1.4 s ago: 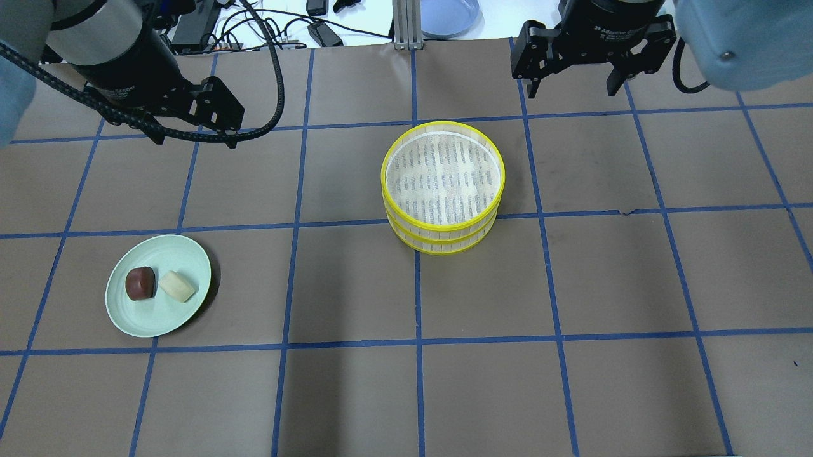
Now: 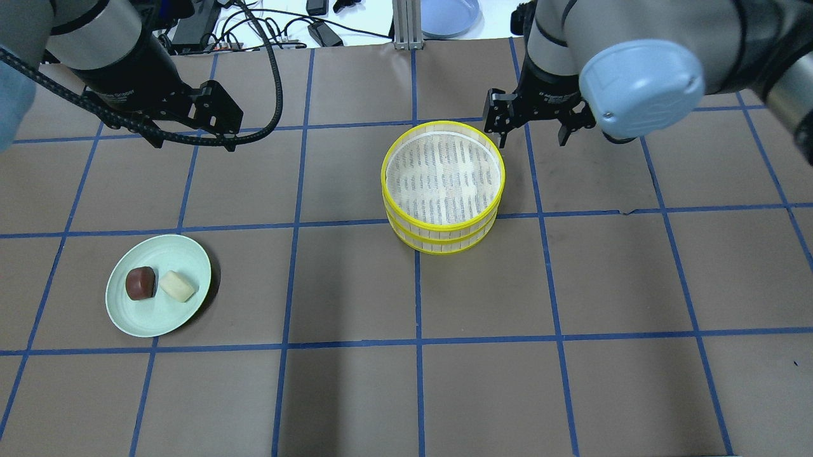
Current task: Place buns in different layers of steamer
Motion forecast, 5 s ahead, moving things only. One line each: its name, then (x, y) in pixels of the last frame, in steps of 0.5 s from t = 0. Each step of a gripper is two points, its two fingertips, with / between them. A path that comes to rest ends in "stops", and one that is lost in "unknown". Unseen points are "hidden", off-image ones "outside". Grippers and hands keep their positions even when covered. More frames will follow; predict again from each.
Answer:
yellow-rimmed steamer tier: (442, 180) (445, 176) (448, 172) (451, 168) (537, 159) (591, 167) (601, 175) (602, 181) (602, 187) stops
white bun: (178, 286) (178, 286) (178, 286) (178, 286) (178, 286) (178, 286) (178, 286) (178, 286) (178, 286) (185, 265) (194, 239)
robot's left gripper: (166, 144)/(232, 147) (164, 146)/(230, 149) (163, 163)/(229, 165) (141, 182)/(204, 180) (117, 227)/(172, 219) (135, 262)/(187, 242) (146, 285)/(194, 262) (155, 295)/(198, 274) (155, 302)/(190, 285) (163, 299)/(185, 288) (168, 269)/(173, 267)
robot's right gripper: (503, 143)/(558, 141) (481, 175)/(522, 176) (492, 184)/(505, 184) (508, 168)/(513, 168) (596, 151)/(601, 151) (653, 157)/(658, 157) (658, 164)/(663, 164) (663, 173)/(668, 172) (660, 178)/(665, 178) stops

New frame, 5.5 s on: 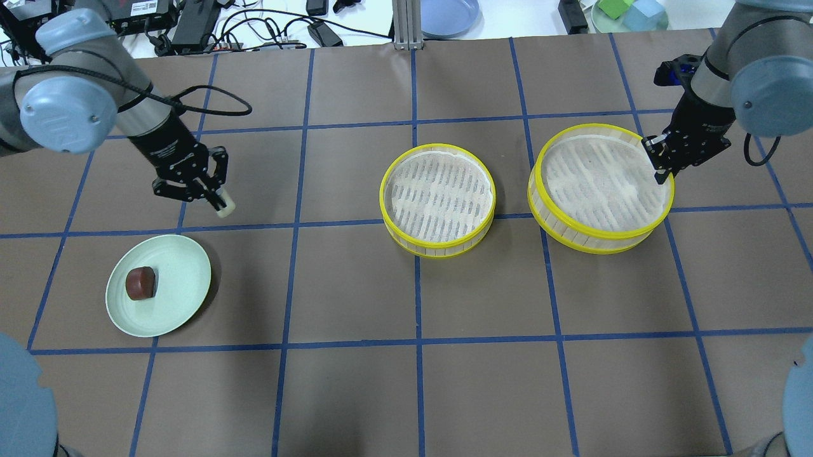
yellow-rimmed steamer tier: (601, 188) (601, 188) (601, 188) (581, 187) (539, 187) (497, 186) (451, 186) (441, 182) stops
white bun: (222, 202) (332, 176) (404, 170) (428, 174) hidden hidden hidden hidden hidden hidden hidden
robot's left gripper: (220, 210)/(223, 208) (334, 167)/(336, 164) (410, 172)/(412, 170) (432, 188)/(442, 178) (418, 188)/(448, 153) (330, 173)/(369, 144) (181, 182)/(232, 169) (90, 244)/(142, 235) (98, 286)/(146, 275) (118, 296)/(162, 285) (127, 294)/(165, 284)
robot's right gripper: (659, 179)/(664, 179) (659, 179)/(663, 179) (659, 179)/(663, 179) (659, 178)/(663, 178) (652, 177)/(657, 176) (586, 175)/(591, 175) (511, 186)/(516, 186) (494, 180)/(498, 180) stops

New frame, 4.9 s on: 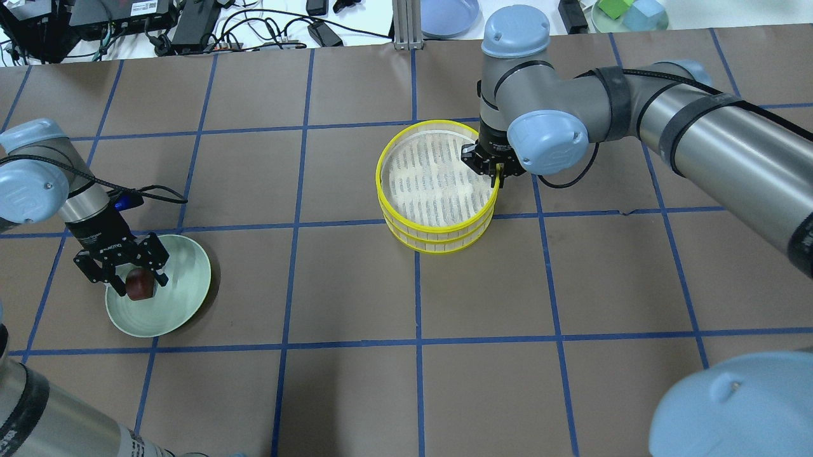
brown bun: (140, 283) (139, 266) (139, 237) (144, 189) (161, 177) (170, 174) (173, 177) stops
robot's left gripper: (125, 294)/(166, 284) (146, 286)/(158, 282) (137, 239)/(144, 237) (145, 197)/(150, 196) (165, 184)/(170, 183) (170, 181)/(176, 180) (174, 185)/(179, 184) stops

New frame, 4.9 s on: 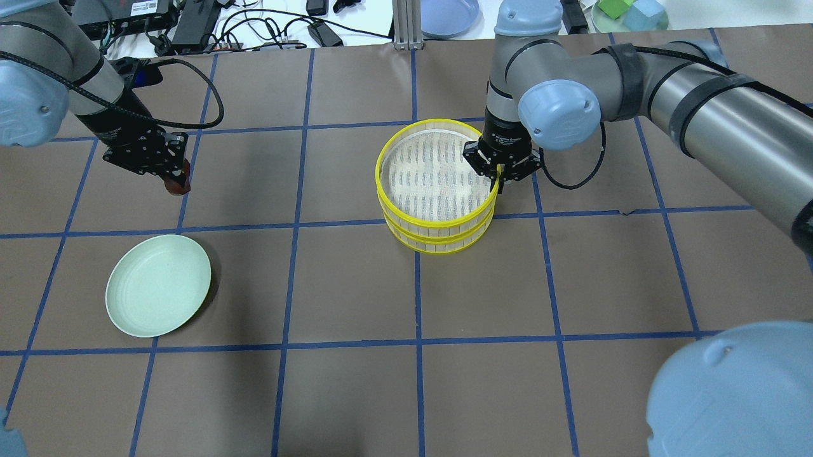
brown bun: (177, 178) (177, 178) (180, 177) (202, 164) (294, 134) (363, 147) (428, 161) (444, 155) (461, 179) (476, 174) (476, 174)
robot's left gripper: (178, 185)/(183, 184) (178, 186)/(184, 185) (178, 186)/(184, 185) (195, 170)/(201, 169) (294, 138)/(299, 136) (382, 153)/(387, 151) (426, 164)/(432, 162) (416, 167)/(448, 157) (406, 162)/(455, 146) (377, 148)/(426, 132) (284, 139)/(339, 129)
robot's right gripper: (494, 188)/(499, 189) (495, 191)/(499, 192) (486, 169)/(514, 174) (498, 134)/(561, 143) (516, 130)/(588, 138) (520, 136)/(592, 143) (520, 136)/(593, 142) stops

